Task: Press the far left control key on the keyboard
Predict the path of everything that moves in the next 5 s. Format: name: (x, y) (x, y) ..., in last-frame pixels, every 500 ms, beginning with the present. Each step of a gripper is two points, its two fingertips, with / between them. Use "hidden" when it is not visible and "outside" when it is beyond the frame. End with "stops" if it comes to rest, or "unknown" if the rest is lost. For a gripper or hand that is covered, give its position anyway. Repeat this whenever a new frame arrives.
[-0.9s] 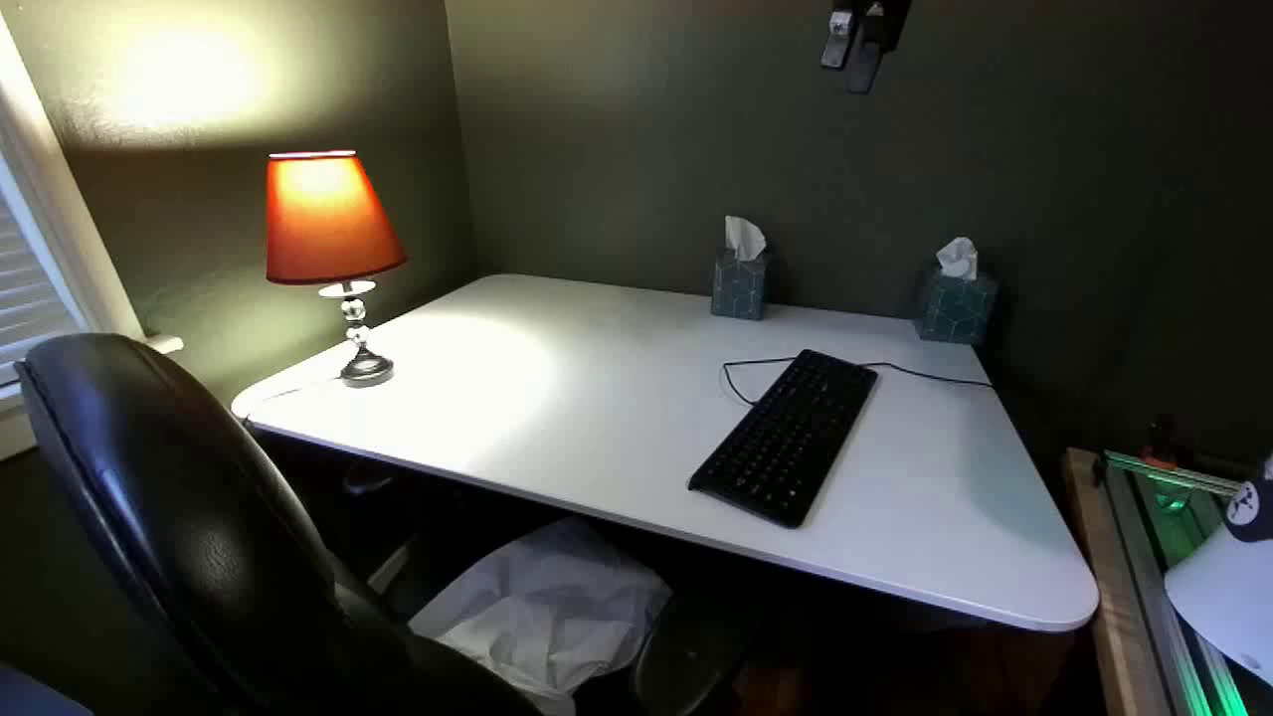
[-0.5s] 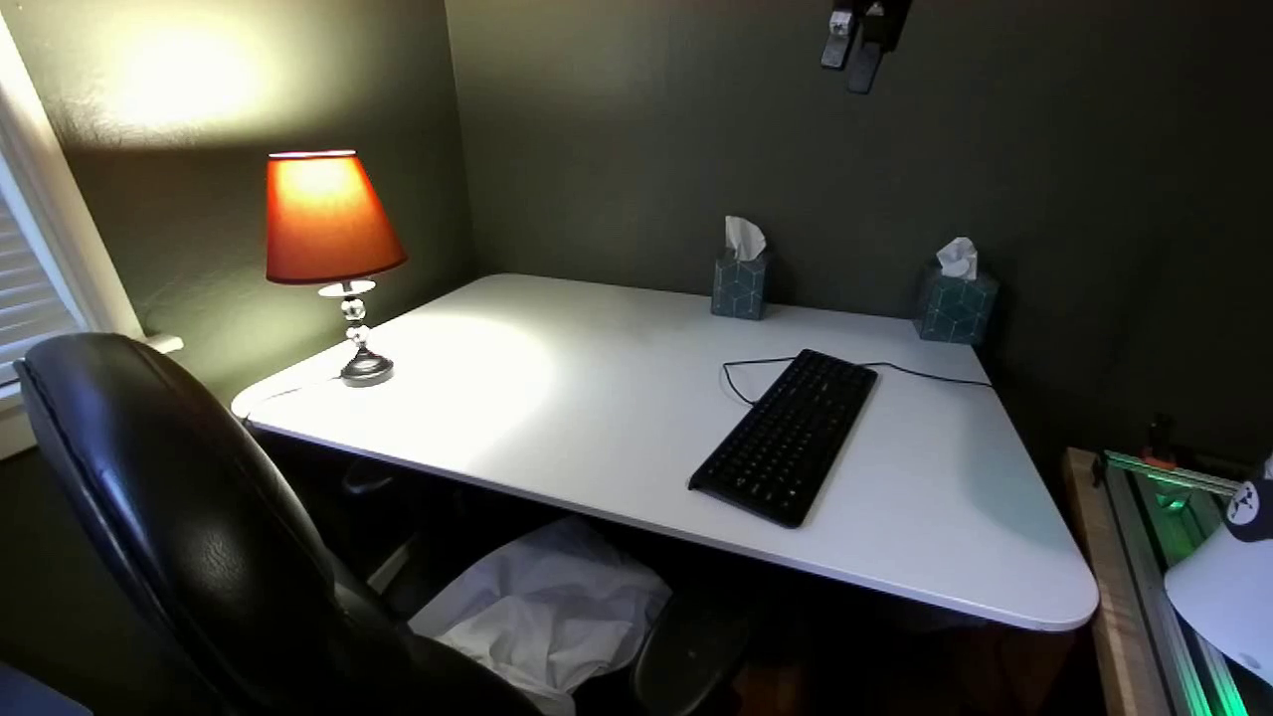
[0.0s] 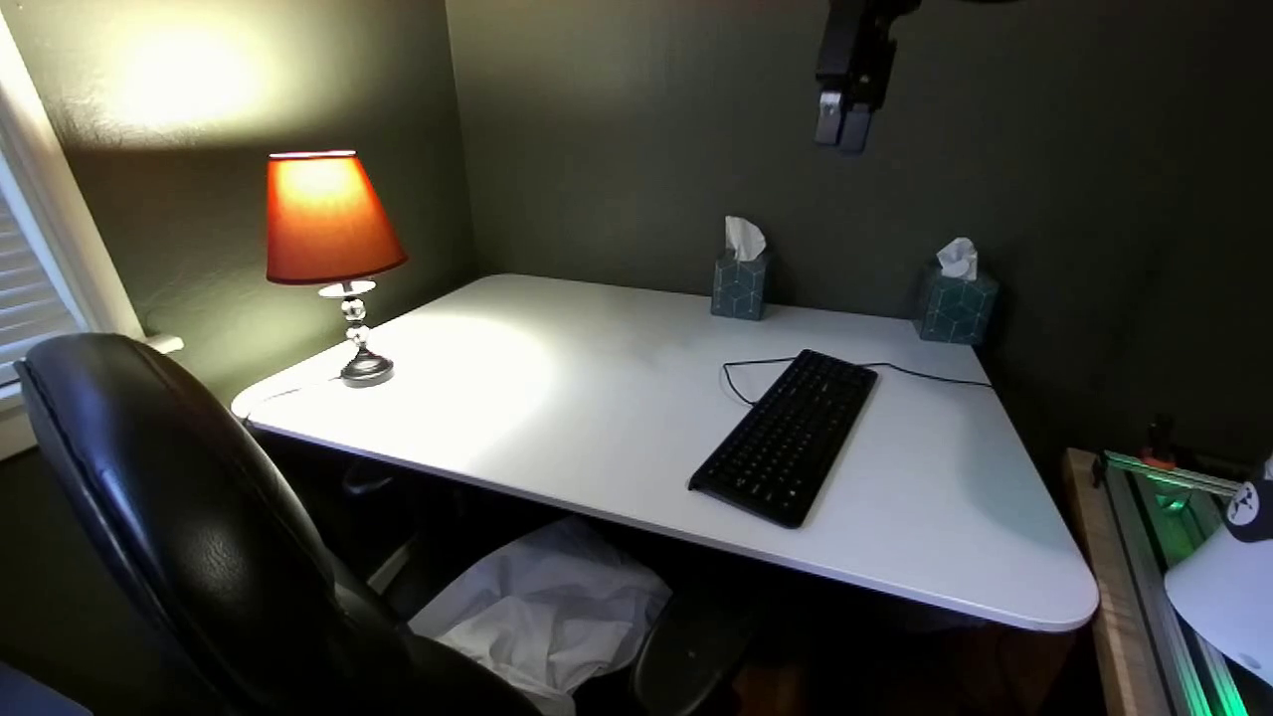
gripper: (850, 154)/(828, 148) (853, 292)/(838, 310) (859, 373)/(843, 401) (855, 369)/(838, 396) (856, 384)/(838, 414) (841, 414)/(825, 445) (823, 454)/(817, 468) (814, 473)/(814, 473) (820, 483)/(820, 483) (822, 488)/(821, 488) (811, 491)/(811, 491)

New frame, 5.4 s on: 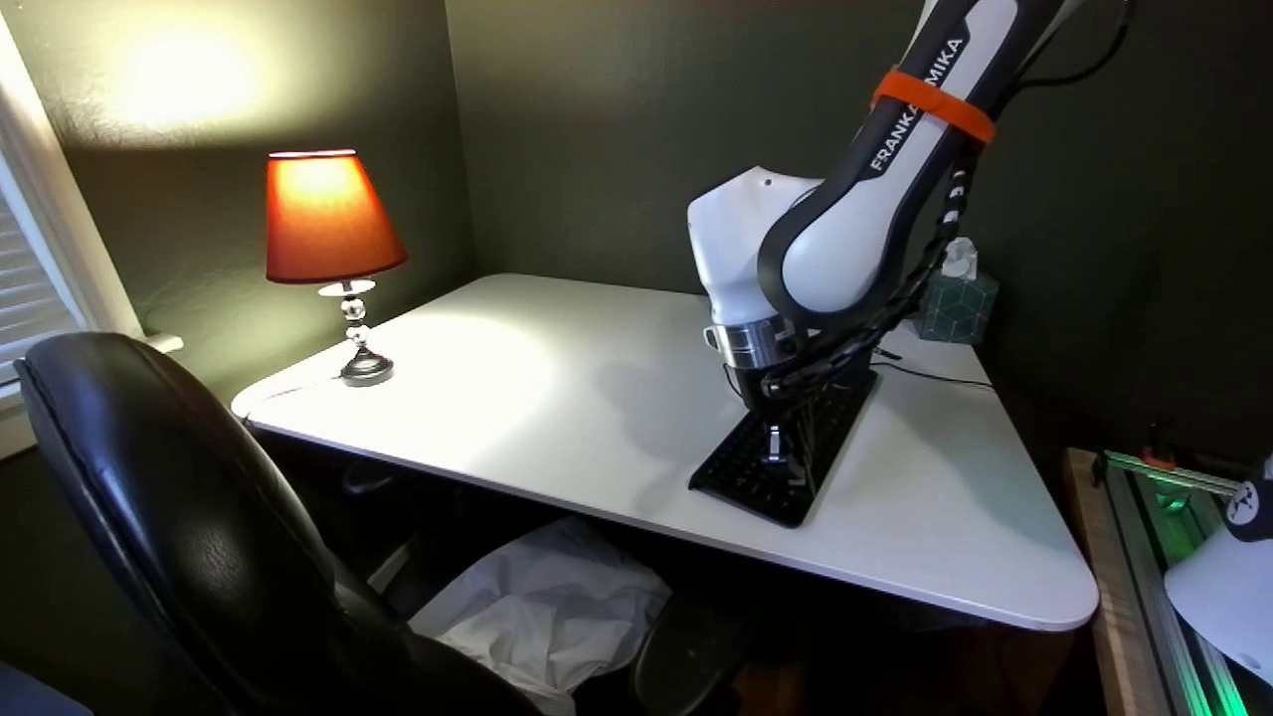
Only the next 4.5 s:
gripper: (804, 494)/(804, 495) (796, 499)/(796, 500) (793, 504)/(793, 505) (791, 506)/(791, 506) (791, 506)/(791, 506) (791, 506)/(791, 506) (791, 506)/(791, 506) (790, 504)/(790, 505) (790, 493)/(789, 497) (797, 462)/(792, 493)

